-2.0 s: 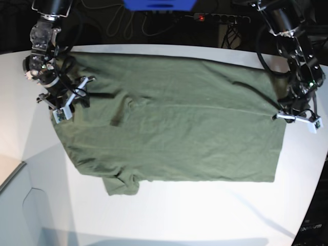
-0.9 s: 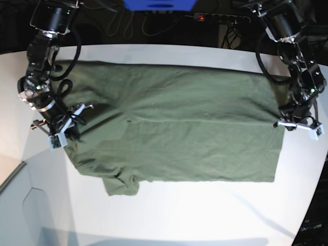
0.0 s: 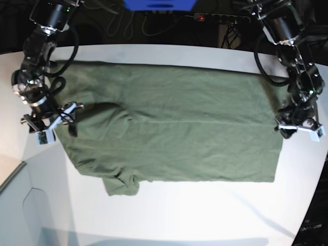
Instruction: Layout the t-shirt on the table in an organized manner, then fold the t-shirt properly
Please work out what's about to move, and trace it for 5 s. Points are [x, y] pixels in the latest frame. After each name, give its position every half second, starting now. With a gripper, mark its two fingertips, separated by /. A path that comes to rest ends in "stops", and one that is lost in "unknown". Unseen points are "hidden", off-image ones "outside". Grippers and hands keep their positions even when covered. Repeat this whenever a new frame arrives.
robot's left gripper: [295, 127]/[285, 134] [300, 93]/[291, 102] [298, 86]/[290, 95] [293, 87]/[293, 87] [290, 77]/[287, 79] [294, 75]/[284, 84] [286, 85]/[286, 85] [295, 79]/[291, 83] [291, 75]/[280, 85] [289, 80]/[285, 84] [284, 83]/[280, 87]
robot's right gripper: [76, 134]/[58, 138] [74, 99]/[55, 103] [76, 79]/[59, 81] [71, 74]/[54, 76] stops

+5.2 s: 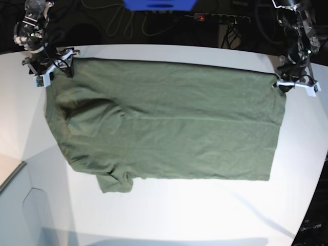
green t-shirt: [165, 121] [165, 117] [165, 110] [165, 110] [165, 110] [165, 110] [165, 110] [165, 110] [165, 109] [166, 108] [165, 93]
robot's left gripper: [283, 84]/[281, 86] [286, 78]/[285, 79] [286, 70]/[285, 70] [296, 76]/[285, 83] [304, 109]/[290, 118] [303, 135]/[286, 147] [282, 144]/[262, 151] [278, 144]/[262, 149] [271, 147]/[270, 148] [280, 147]/[279, 148] [280, 132]/[279, 132]
robot's right gripper: [71, 74]/[54, 76] [70, 70]/[53, 72] [69, 63]/[52, 66] [62, 93]/[43, 96] [69, 148]/[51, 150] [70, 153]/[55, 152] [76, 145]/[62, 143] [70, 141]/[68, 141] [73, 141]/[72, 141] [27, 146]/[27, 146] [57, 115]/[56, 115]

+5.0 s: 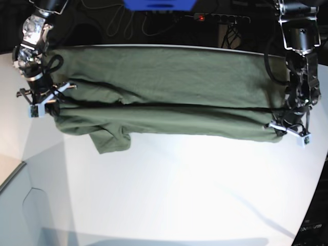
robot's left gripper: [280, 132]/[279, 132] [281, 120]/[275, 123] [299, 132]/[285, 139] [287, 134]/[273, 140] [280, 137]/[269, 141] [275, 139]/[274, 139] stops
robot's right gripper: [57, 115]/[56, 115] [63, 104]/[57, 105] [59, 118]/[44, 120] [60, 116]/[45, 118] [60, 123]/[44, 124] [105, 135]/[87, 145] [113, 132]/[97, 142] [110, 127]/[95, 136] [106, 132]/[90, 140] [103, 136]/[92, 142] [97, 141]/[95, 141]

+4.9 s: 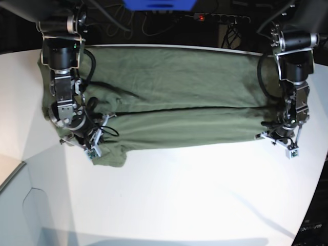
green t-shirt: [163, 98] [162, 96] [161, 94] [161, 95] [161, 95] [161, 95] [161, 95] [162, 100] [162, 106] [162, 106] [162, 99]
robot's left gripper: [275, 138]/[274, 138] [275, 138]/[274, 138] [275, 137]/[274, 138] [275, 137]/[274, 137] [275, 136]/[274, 136] [275, 136]/[274, 136] [275, 136]/[274, 136] [277, 144]/[277, 145] [280, 158]/[279, 159] [283, 166]/[282, 167] [285, 163]/[284, 164]
robot's right gripper: [100, 140]/[98, 141] [93, 152]/[92, 153] [95, 121]/[94, 121] [100, 137]/[84, 145] [114, 145]/[99, 152] [104, 139]/[92, 145] [100, 140]/[99, 140] [89, 160]/[88, 160] [77, 175]/[76, 176] [66, 170]/[65, 170] [49, 144]/[48, 144]

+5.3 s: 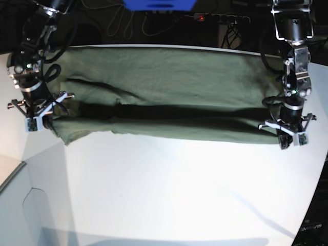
green t-shirt: [162, 95] [162, 92] [162, 88] [162, 87] [162, 86] [161, 86] [161, 85] [161, 84] stops
robot's left gripper: [284, 146]/[283, 146] [288, 143]/[287, 143] [286, 129]/[285, 130] [292, 130]/[291, 130] [291, 126]/[290, 126] [288, 121]/[287, 121] [289, 120]/[288, 120] [293, 107]/[292, 107] [291, 102]/[290, 102] [290, 98]/[289, 98] [289, 94]/[288, 94]
robot's right gripper: [51, 127]/[50, 127] [50, 120]/[49, 120] [48, 112]/[47, 112] [60, 99]/[59, 99] [59, 83]/[59, 83] [67, 69]/[66, 70] [66, 63]/[65, 63] [66, 56]/[65, 56] [66, 53]/[66, 53] [70, 43]/[69, 43] [68, 54]/[68, 55]

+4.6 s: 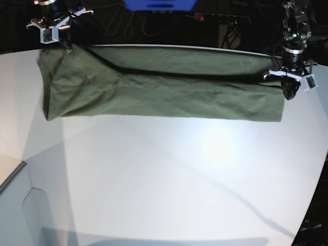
green t-shirt: [161, 83] [161, 82] [161, 82] [161, 82] [161, 82] [161, 82] [161, 82] [161, 82] [161, 83] [150, 84] [133, 84]
robot's left gripper: [290, 96]/[289, 96] [289, 94]/[288, 94] [288, 85]/[287, 85] [292, 84]/[282, 87] [298, 85]/[285, 90] [286, 87]/[273, 92] [285, 85]/[272, 90] [283, 87]/[276, 90] [277, 96]/[276, 97] [201, 101]/[199, 101] [155, 93]/[153, 92]
robot's right gripper: [70, 45]/[69, 46] [66, 58]/[65, 58] [60, 81]/[59, 81] [69, 75]/[58, 75] [72, 75]/[58, 75] [72, 75]/[58, 75] [72, 75]/[58, 75] [72, 76]/[58, 77] [72, 80]/[58, 80] stops

